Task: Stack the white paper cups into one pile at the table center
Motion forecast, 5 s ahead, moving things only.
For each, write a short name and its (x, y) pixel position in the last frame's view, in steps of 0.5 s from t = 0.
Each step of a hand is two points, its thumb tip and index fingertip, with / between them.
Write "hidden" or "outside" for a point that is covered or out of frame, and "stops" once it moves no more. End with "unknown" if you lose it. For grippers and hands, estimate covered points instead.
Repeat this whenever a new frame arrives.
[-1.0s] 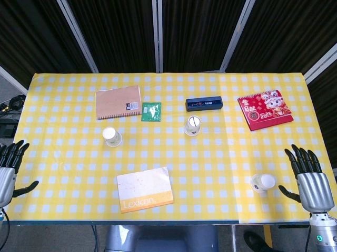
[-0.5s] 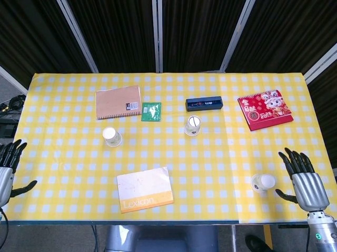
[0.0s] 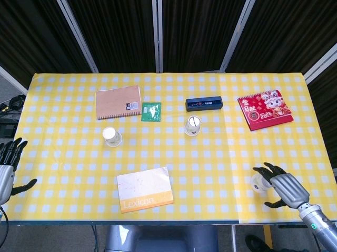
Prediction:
white paper cup: (262, 183) (262, 183) (261, 182) (239, 149) (212, 122) (200, 119) (193, 121) stops
left hand: (36, 180)/(27, 141) (35, 179)/(25, 141) (36, 179)/(26, 141) (37, 177)/(27, 139) (36, 174)/(27, 136) (34, 173)/(23, 135) (33, 172)/(22, 134) (34, 171)/(23, 133) (59, 153)/(63, 116) (86, 147)/(99, 116) (99, 142)/(111, 118)
right hand: (265, 203)/(253, 168) (270, 198)/(258, 168) (263, 189)/(258, 173) (241, 157)/(236, 140) (213, 128)/(208, 112) (200, 125)/(195, 109) (198, 126)/(191, 105) (207, 129)/(197, 95) (260, 167)/(260, 129) (264, 178)/(266, 142) (265, 177)/(267, 141)

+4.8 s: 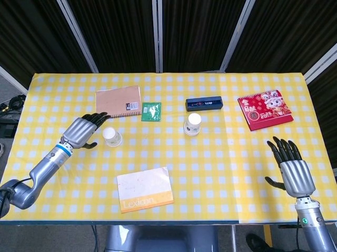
white paper cup: (112, 137) (112, 137) (115, 133) (137, 122) (169, 114) (189, 114) (195, 116) (195, 119) (193, 122) stops
left hand: (97, 143)/(111, 116) (102, 141)/(112, 123) (106, 135)/(114, 122) (127, 124)/(138, 111) (160, 116)/(175, 101) (181, 115)/(198, 99) (188, 117)/(205, 101) (190, 118)/(209, 100) (178, 112)/(199, 84) (138, 108)/(150, 74) (86, 127)/(86, 90)
right hand: (265, 177)/(267, 141) (265, 177)/(267, 140) (265, 176)/(268, 140) (269, 174)/(273, 138) (277, 170)/(284, 133) (283, 166)/(292, 130) (285, 165)/(295, 128) (285, 165)/(297, 128) (284, 165)/(295, 129) (280, 167)/(290, 130) (277, 167)/(286, 131)

